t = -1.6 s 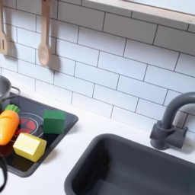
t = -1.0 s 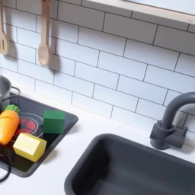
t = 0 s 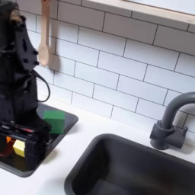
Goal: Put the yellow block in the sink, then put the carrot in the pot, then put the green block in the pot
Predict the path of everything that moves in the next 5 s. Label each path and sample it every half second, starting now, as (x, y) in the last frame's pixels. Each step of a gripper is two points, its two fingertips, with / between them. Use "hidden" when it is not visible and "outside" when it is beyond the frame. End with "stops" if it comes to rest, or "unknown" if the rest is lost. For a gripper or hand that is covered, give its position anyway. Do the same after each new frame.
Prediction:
yellow hexagonal block: (30, 147) (30, 147) (30, 147) (30, 147) (32, 147) (32, 147) (32, 147) (32, 147) (33, 147) (35, 147) (36, 147)
gripper: (4, 153)/(35, 163) (4, 145)/(32, 153) (1, 145)/(28, 155) (8, 150)/(33, 159) (13, 151)/(38, 159) (13, 149)/(38, 158) (5, 147)/(29, 156) (6, 142)/(29, 151) (11, 142)/(31, 152) (16, 142)/(36, 154) (17, 141)/(36, 154)

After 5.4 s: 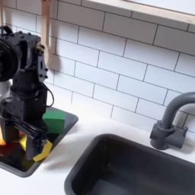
yellow hexagonal block: (36, 147) (36, 147) (36, 147) (36, 147) (35, 147) (35, 147) (35, 146) (36, 146) (42, 151) (58, 160) (70, 163)
gripper: (15, 139)/(34, 152) (15, 139)/(34, 152) (16, 142)/(35, 155) (18, 147)/(36, 159) (19, 148)/(37, 160) (22, 146)/(40, 158) (26, 145)/(44, 157) (29, 145)/(44, 154) (32, 147)/(46, 156) (52, 159)/(67, 169) (64, 161)/(81, 172)

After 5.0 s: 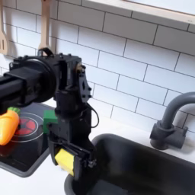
yellow hexagonal block: (70, 163) (83, 161) (94, 160) (107, 180) (112, 188) (112, 190) stops
gripper: (64, 161)/(81, 172) (78, 159)/(94, 170) (88, 162)/(105, 173) (102, 179)/(117, 191) (104, 186)/outside (103, 186)/outside (103, 168)/(123, 182) (100, 154)/(122, 170) stops

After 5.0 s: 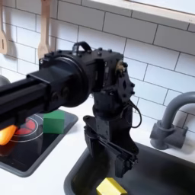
gripper: (100, 152)/(122, 168) (100, 152)/(122, 168) (99, 151)/(122, 167) (95, 135)/(118, 152) (89, 111)/(112, 129) (62, 86)/(89, 102) (35, 69)/(65, 82) (35, 68)/(65, 81) (16, 45)/(48, 55) outside/(31, 24) outside/(31, 2)

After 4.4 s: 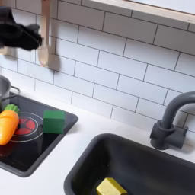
gripper: (0, 26)/(33, 34) outside/(32, 7) outside outside outside outside outside outside outside outside outside/(15, 19)

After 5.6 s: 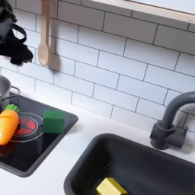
gripper: outside/(18, 55) outside/(19, 55) outside/(14, 43) outside/(25, 56) (1, 71)/(29, 71) outside/(24, 77) outside/(14, 90) outside/(9, 100) outside/(9, 101) outside/(14, 100) outside/(13, 110)

